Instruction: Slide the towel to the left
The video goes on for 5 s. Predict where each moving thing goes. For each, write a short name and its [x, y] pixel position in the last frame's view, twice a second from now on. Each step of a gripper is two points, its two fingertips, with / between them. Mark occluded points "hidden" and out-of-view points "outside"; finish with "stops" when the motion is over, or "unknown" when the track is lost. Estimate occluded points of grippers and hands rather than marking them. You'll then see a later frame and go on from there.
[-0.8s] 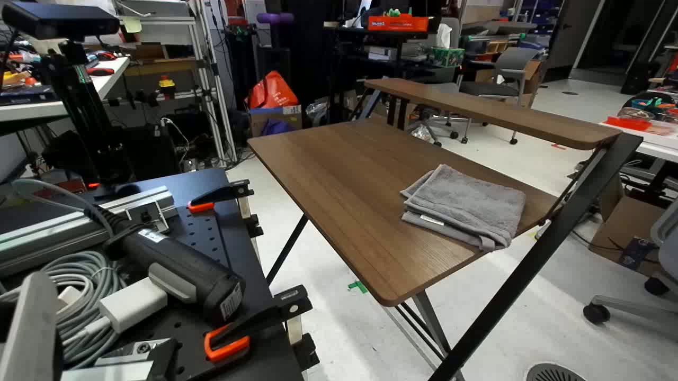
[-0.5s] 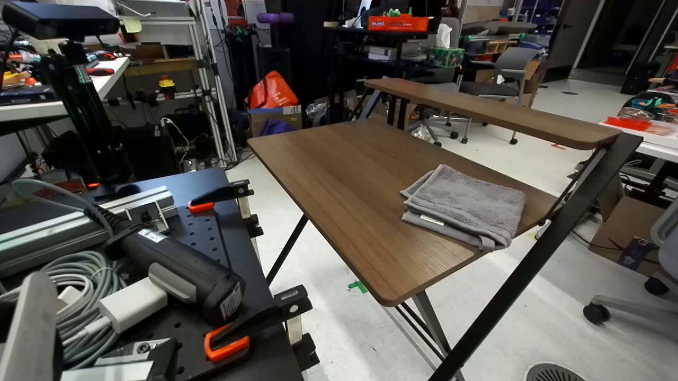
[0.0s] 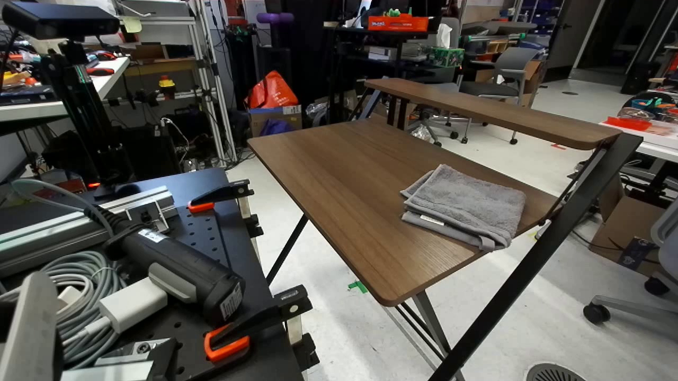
folded grey towel: [464, 206] [464, 206] [464, 206] [464, 206] [464, 206] [464, 206] [464, 206] [464, 206] [452, 198] [426, 183] [396, 167]
gripper: outside/[278, 10] outside/[285, 9] outside/[332, 8] [427, 52]/[392, 57] [489, 125]/[452, 116] [484, 170]/[460, 150] [473, 199]/[460, 177] [478, 220]/[474, 197] [460, 218]/[461, 197] [428, 195]/[427, 178] [386, 175]/[384, 161]

